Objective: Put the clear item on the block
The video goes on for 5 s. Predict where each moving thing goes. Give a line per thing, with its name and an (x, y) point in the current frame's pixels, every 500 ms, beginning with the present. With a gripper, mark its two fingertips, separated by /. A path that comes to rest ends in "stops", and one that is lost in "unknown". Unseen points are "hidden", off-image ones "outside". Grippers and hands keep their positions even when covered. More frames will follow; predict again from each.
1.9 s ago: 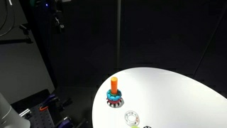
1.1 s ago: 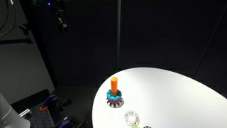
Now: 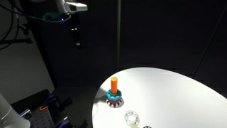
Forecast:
gripper: (79, 50)/(79, 45) (86, 56)/(87, 50) (91, 59)/(93, 52) (92, 59)/(93, 52) (99, 59)/(101, 51) (114, 66)/(115, 57) (122, 78)/(123, 69) (126, 91)/(126, 80) (127, 91)/(125, 81) (129, 101)/(128, 89) (131, 110)/(132, 97)

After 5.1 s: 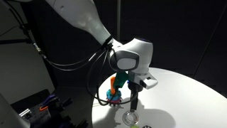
clear plastic ring: (132, 118) (132, 118) (132, 118) (132, 118) (131, 118) (131, 118) (130, 118) (129, 118) (129, 119) (129, 117) (130, 109)
gripper: (132, 111)/(132, 99) (133, 116)/(134, 104) (133, 120)/(133, 107) (133, 122)/(134, 109) (132, 121)/(134, 108) (131, 121)/(133, 109) (129, 122)/(132, 109) (127, 123)/(131, 110) (126, 125)/(129, 112) (125, 124)/(129, 112) (127, 115)/(130, 104)

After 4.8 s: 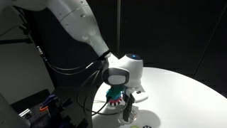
clear plastic ring: (129, 115) (130, 101) (127, 86) (123, 76) (118, 73) (117, 75) (116, 77) (113, 80) (114, 88) (115, 90) (115, 90)
gripper: (126, 120)/(130, 108) (127, 107)/(130, 96) (125, 91)/(128, 82) (120, 80)/(122, 71) (115, 78)/(117, 70) (114, 79)/(116, 72) (114, 81)/(116, 74) (110, 84)/(113, 78) (111, 85)/(113, 78) (109, 86)/(109, 78) (111, 83)/(107, 74)

